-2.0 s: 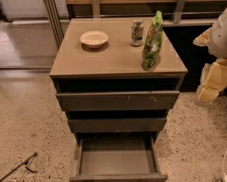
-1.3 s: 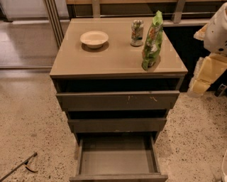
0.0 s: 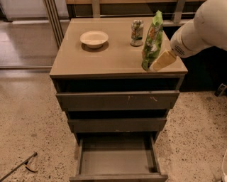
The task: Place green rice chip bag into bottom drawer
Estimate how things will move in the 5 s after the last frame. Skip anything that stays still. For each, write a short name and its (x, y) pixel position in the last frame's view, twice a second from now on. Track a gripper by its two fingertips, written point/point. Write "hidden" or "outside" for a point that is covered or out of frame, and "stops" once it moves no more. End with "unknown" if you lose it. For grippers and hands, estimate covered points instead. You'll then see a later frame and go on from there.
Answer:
green rice chip bag: (153, 41) (153, 41) (153, 41) (153, 41) (154, 41) (154, 41) (156, 41) (163, 43) (166, 44) (165, 45) (166, 46)
robot gripper with yellow fingers: (151, 69)/(174, 37) (141, 54)/(162, 30) (134, 37)/(155, 22) (140, 29)/(153, 21) (147, 23)/(151, 21) (152, 22)/(155, 20) (160, 21)/(163, 18) (170, 22)/(172, 20) (173, 23)/(175, 20) (171, 23)/(172, 20) (171, 22)/(172, 18)

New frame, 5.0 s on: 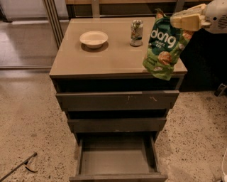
green rice chip bag: (166, 46) (163, 54) (162, 62) (160, 74) (157, 96) (153, 100) (153, 108) (149, 122) (146, 136) (144, 141) (136, 148)
robot gripper with yellow fingers: (171, 22)/(172, 18) (167, 31)/(168, 27) (164, 39)/(166, 33) (160, 53)/(162, 46) (155, 79)/(155, 74) (150, 85)/(149, 81) (149, 99)/(149, 94) (148, 114)/(147, 110) (146, 129)/(145, 125) (144, 135)/(143, 131) (137, 144)/(137, 141)

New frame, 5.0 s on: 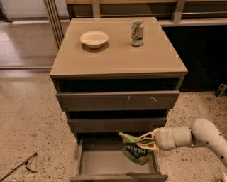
green rice chip bag: (136, 148) (137, 149) (137, 151) (134, 152) (132, 154) (129, 154) (126, 154) stops
robot gripper with yellow fingers: (137, 144)/(137, 141) (138, 145)/(137, 142) (137, 148)/(137, 145) (135, 150)/(135, 147) (133, 152)/(133, 149) (131, 152)/(131, 149) (128, 151)/(127, 149) stops

